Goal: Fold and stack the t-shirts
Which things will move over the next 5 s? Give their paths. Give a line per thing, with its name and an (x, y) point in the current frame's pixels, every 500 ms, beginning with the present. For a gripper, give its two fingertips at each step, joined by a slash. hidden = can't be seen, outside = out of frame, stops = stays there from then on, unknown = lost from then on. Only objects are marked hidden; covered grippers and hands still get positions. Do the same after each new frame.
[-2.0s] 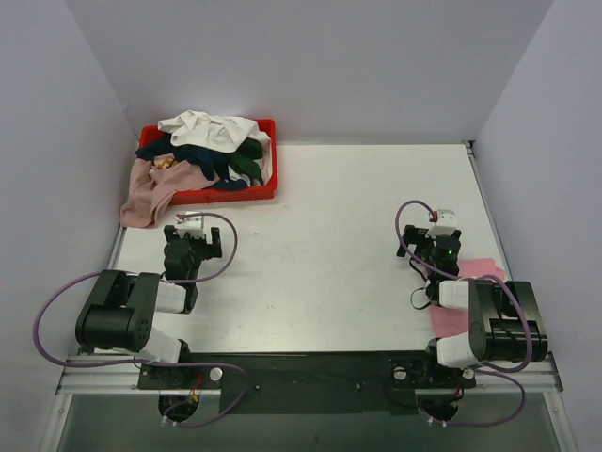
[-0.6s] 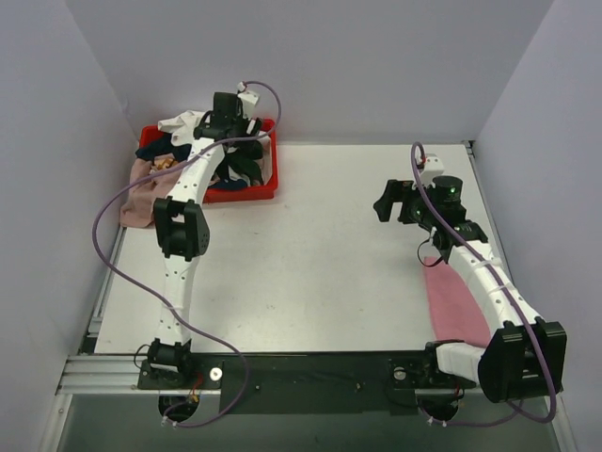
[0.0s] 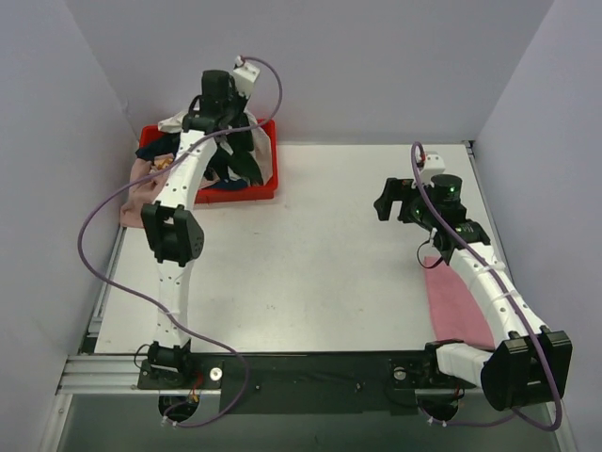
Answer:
white t-shirt with green sleeves: (232, 146) (235, 97) (293, 215) (318, 249) (310, 242) (281, 224) (291, 260) (309, 259) (309, 255) (309, 254) (317, 244)
robot's left gripper: (236, 108)/(236, 108) outside (305, 135)/(305, 135) (323, 173)/(323, 173) (306, 170)/(306, 170) (205, 147)/(205, 147) (248, 173)/(254, 183) (268, 211)/(274, 233) (251, 290)/(251, 314) (258, 289)/(259, 303) (250, 281)/(250, 281)
robot's right gripper: (374, 203)/(408, 201) (357, 180)/(389, 171) (357, 230)/(383, 215) (344, 277)/(374, 271) (335, 303)/(338, 302) (346, 266)/(348, 265) (363, 260)/(368, 262) (362, 249)/(384, 247) (329, 279)/(347, 283) (346, 286)/(365, 293) (358, 273)/(361, 274)

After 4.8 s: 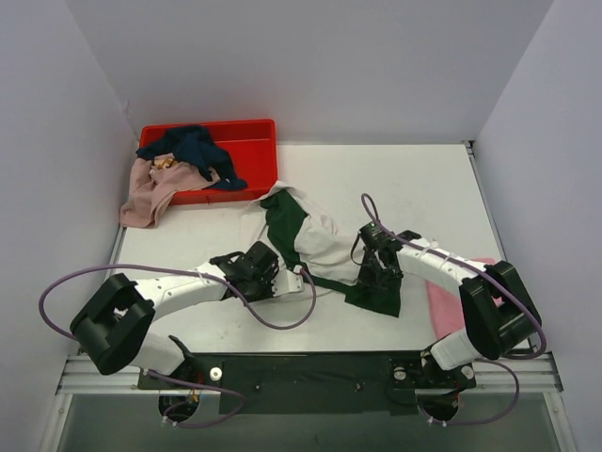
white t-shirt with green sleeves: (309, 254) (334, 223) (301, 246) (315, 263) (315, 264) (321, 247) (327, 230) (330, 223) (304, 215) (292, 259) (316, 278)
robot's left gripper: (258, 293)/(258, 293) (229, 186)/(229, 186) (201, 180)/(201, 180) (221, 266)/(221, 266) (220, 273)/(220, 273) (206, 251)/(206, 251) (177, 132)/(177, 132) (175, 165)/(175, 165) (132, 119)/(132, 119) (61, 105)/(61, 105) (220, 156)/(220, 156)
robot's right gripper: (359, 289)/(363, 290) (394, 215)/(398, 217) (385, 238)/(391, 242) (385, 258)/(402, 266) (370, 282)/(388, 275) (395, 258)/(398, 257) (467, 180)/(471, 181) (460, 182)/(464, 183) (481, 164)/(485, 165) (517, 221)/(522, 221) (432, 193)/(435, 194)

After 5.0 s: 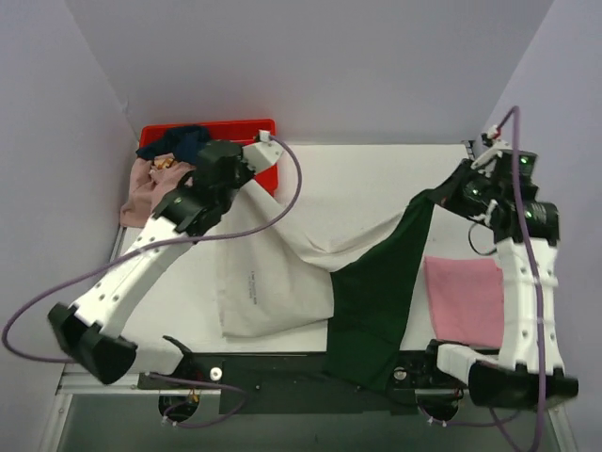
white t-shirt with green sleeves: (320, 278) (334, 253) (334, 252) (334, 252) (333, 235) (353, 227) (351, 218) (345, 246) (349, 258) stops
robot's left gripper: (227, 160)/(227, 160) (255, 134)/(273, 155) (253, 232)/(254, 256) (246, 259)/(251, 279) (252, 272)/(251, 296) (252, 213)/(252, 213) (191, 128)/(191, 128) (239, 202)/(239, 202) (283, 219)/(283, 220) (274, 212)/(275, 223) (258, 235)/(269, 241)
robot's right gripper: (429, 194)/(431, 195) (407, 166)/(430, 178) (391, 267)/(421, 278) (379, 327)/(401, 337) (385, 293)/(388, 295) (474, 188)/(477, 190) (490, 157)/(494, 159) (461, 199)/(464, 201) (425, 213)/(428, 214) (426, 213)/(429, 214) (420, 222)/(423, 224)

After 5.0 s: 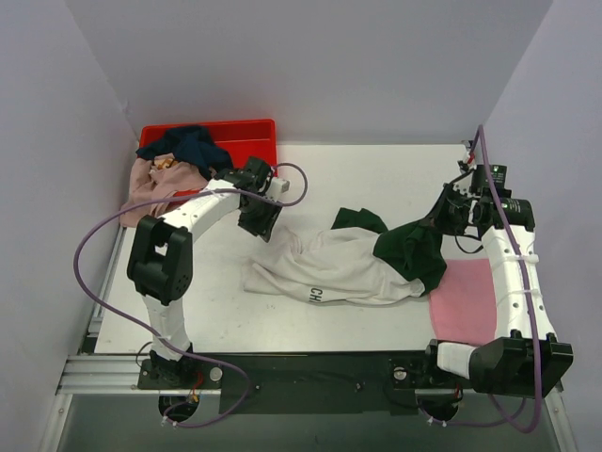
white t-shirt with green sleeves: (348, 261) (348, 261) (346, 234) (341, 165) (325, 172) (327, 224) (317, 260) (312, 276) (312, 276) (312, 276) (339, 228)
robot's left gripper: (258, 236)/(269, 240) (269, 260)/(274, 262) (275, 229)/(275, 229) (209, 93)/(209, 93) (167, 90)/(167, 90) (219, 158)/(219, 158) (219, 285)/(219, 299) (224, 303)/(221, 329) (230, 305)/(228, 331) (225, 321)/(225, 322) (217, 202)/(217, 202)
robot's right gripper: (421, 223)/(424, 225) (421, 229)/(425, 230) (427, 223)/(430, 224) (499, 131)/(502, 133) (511, 133)/(516, 135) (461, 168)/(464, 170) (397, 252)/(400, 253) (398, 258)/(400, 259) (399, 261)/(402, 262) (401, 259)/(404, 260) (457, 182)/(461, 183)

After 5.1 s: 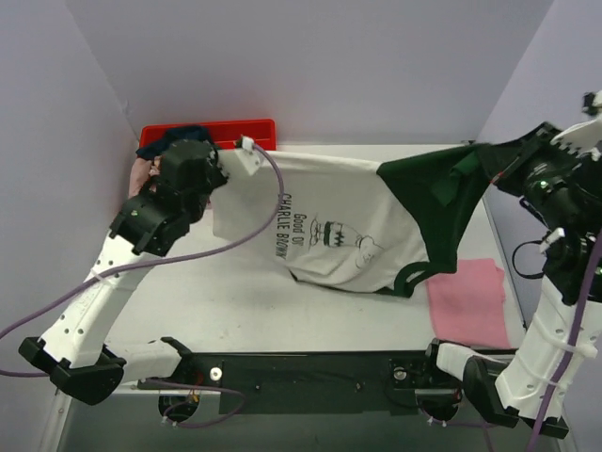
white t-shirt with green sleeves: (346, 215) (332, 187) (330, 159) (338, 114) (316, 245) (316, 264) (316, 264) (316, 263) (314, 259) (313, 255) (313, 252)
robot's left gripper: (195, 158)/(195, 158) (155, 122)/(155, 122) (176, 76)/(176, 76) (175, 85)/(175, 85) (212, 292)/(212, 292) (215, 307)/(211, 325) (231, 323)/(228, 339) (228, 325)/(227, 328) (230, 322)/(225, 336) (220, 315)/(217, 330) (219, 322)/(219, 322)
robot's right gripper: (481, 148)/(484, 149) (497, 126)/(501, 128) (473, 39)/(475, 41) (520, 81)/(523, 82) (400, 315)/(402, 317) (401, 336)/(404, 338) (397, 341)/(400, 343) (400, 330)/(403, 332) (416, 309)/(419, 311) (418, 297)/(421, 299) (418, 283)/(422, 284)

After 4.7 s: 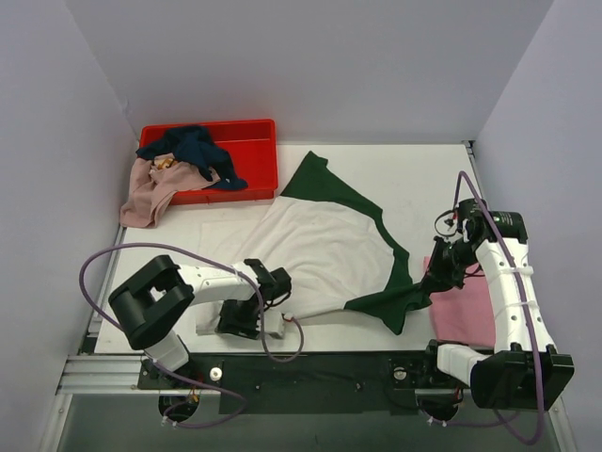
white t-shirt with green sleeves: (313, 253) (313, 251) (311, 247) (310, 245) (310, 245) (308, 240) (300, 229) (305, 229) (329, 192) (338, 168) (329, 196)
robot's left gripper: (223, 317)/(218, 332) (219, 321)/(219, 321) (218, 285)/(218, 285) (211, 261)/(214, 272) (203, 283)/(203, 287) (198, 275)/(198, 275) (168, 233)/(168, 233) (129, 148)/(129, 148) (164, 111)/(164, 111) (184, 54)/(184, 54) (199, 179)/(199, 179)
robot's right gripper: (418, 290)/(421, 292) (417, 279)/(420, 280) (394, 248)/(396, 249) (386, 236)/(388, 237) (386, 237)/(388, 238) (390, 236)/(393, 237) (433, 240)/(436, 241) (486, 187)/(490, 189) (498, 103)/(502, 106) (585, 42)/(585, 46) (470, 191)/(472, 193)

